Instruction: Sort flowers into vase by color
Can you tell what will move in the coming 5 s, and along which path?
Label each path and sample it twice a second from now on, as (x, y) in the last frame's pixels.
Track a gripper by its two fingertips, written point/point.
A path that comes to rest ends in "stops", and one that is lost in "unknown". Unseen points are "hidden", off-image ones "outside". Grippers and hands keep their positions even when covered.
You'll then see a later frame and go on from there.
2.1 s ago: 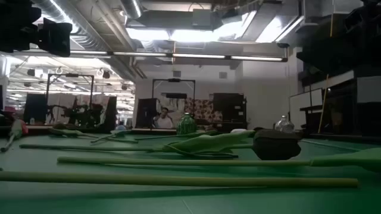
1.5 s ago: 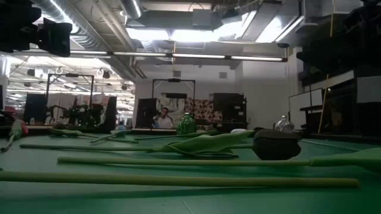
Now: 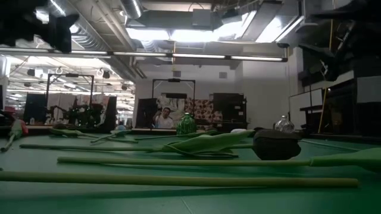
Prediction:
robot's left gripper: (77, 10)/outside outside outside outside outside outside outside outside outside stops
robot's right gripper: (309, 17)/(297, 45) (310, 15)/(303, 40) (305, 35)/(304, 57) outside/(308, 8) (297, 5)/(309, 20) (305, 45)/(327, 49) (289, 81)/(310, 82) (286, 112)/(307, 116) (280, 131)/(301, 132) (286, 143)/(299, 143) (293, 144)/(294, 144)

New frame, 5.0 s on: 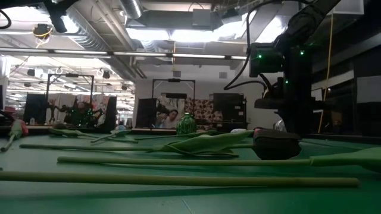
red tulip with green stem: (299, 140) (289, 103) (279, 67) (278, 52) (267, 51) (277, 53) (280, 58) (281, 61) (280, 64) stops
robot's left gripper: outside outside outside outside outside (90, 2)/outside (90, 3)/outside (90, 5)/outside stops
robot's right gripper: (293, 144)/(294, 144) (264, 118)/(265, 118) (261, 60)/(261, 60) (282, 57)/(282, 57) (264, 49)/(264, 49) (275, 53)/(275, 53) (280, 60)/(280, 60) (281, 61)/(281, 61) (280, 62)/(280, 62) (278, 67)/(278, 67) (277, 64)/(277, 64)

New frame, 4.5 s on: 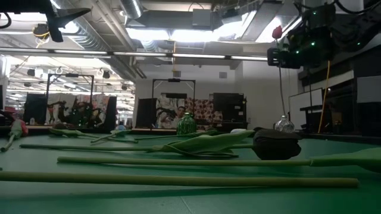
red tulip with green stem: (280, 67) (280, 65) (281, 64) (281, 64) (281, 64) (280, 64) (280, 68) (279, 73) (284, 79) (282, 83) (281, 84)
robot's right gripper: (278, 67)/(278, 67) (277, 64)/(277, 64) (279, 64)/(280, 64) (279, 61)/(280, 61) (279, 65)/(279, 65) (278, 63)/(279, 63) (278, 67)/(278, 67) (277, 71)/(277, 71) (282, 78)/(282, 78) (281, 82)/(281, 82) (279, 86)/(279, 86)

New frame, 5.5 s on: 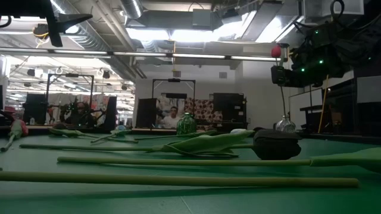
red tulip with green stem: (280, 85) (272, 87) (268, 89) stops
robot's left gripper: (93, 14)/outside (93, 14)/outside (93, 15)/outside (93, 15)/outside (99, 5)/outside outside outside outside outside outside outside
robot's right gripper: (279, 85)/(280, 85) (277, 85)/(283, 86) (276, 76)/(285, 78) (262, 38)/(269, 41) outside/(263, 6) (249, 2)/(253, 12) (167, 13)/(173, 27) (85, 3)/(100, 20) (39, 46)/(62, 59) (16, 83)/(44, 93) (9, 109)/(39, 114)

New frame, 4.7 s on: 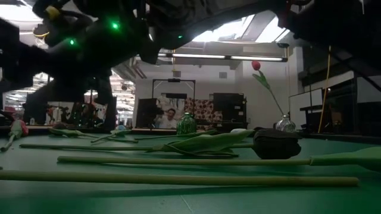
red tulip with green stem: (15, 133) (15, 133) (15, 133) (15, 133) (15, 133) (15, 133) (15, 133) (15, 137) (24, 137) (41, 136) (58, 135)
robot's left gripper: outside outside (56, 19)/outside (37, 69)/(28, 68) (22, 86)/(24, 89) (24, 105)/outside (22, 138)/outside (10, 143)/outside (19, 138)/(18, 138) (72, 106)/(71, 106) (114, 83)/(114, 83)
robot's right gripper: (6, 87)/(36, 96) (12, 116)/(42, 120) (38, 86)/(63, 91) outside outside outside outside outside outside outside outside

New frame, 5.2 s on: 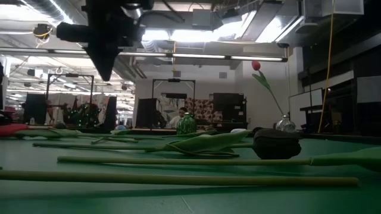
red tulip with green stem: (64, 134) (64, 134) (64, 134) (66, 132) (69, 126) (99, 98) (129, 81) (142, 75) (154, 66) (163, 55) (171, 44)
robot's left gripper: (106, 82)/(106, 82) (98, 105)/(92, 106) (78, 129)/(65, 132) (70, 139)/(65, 140) (69, 134)/(69, 134) (106, 98)/(106, 98) (132, 81)/(132, 81) (134, 85)/(134, 85) (150, 72)/(150, 73) (177, 44)/(176, 44) (187, 31)/(187, 32)
robot's right gripper: outside outside outside outside outside outside outside/(216, 1) (200, 14)/(203, 30) (214, 6)/(217, 27) (209, 9)/(213, 28) (206, 15)/(211, 34)

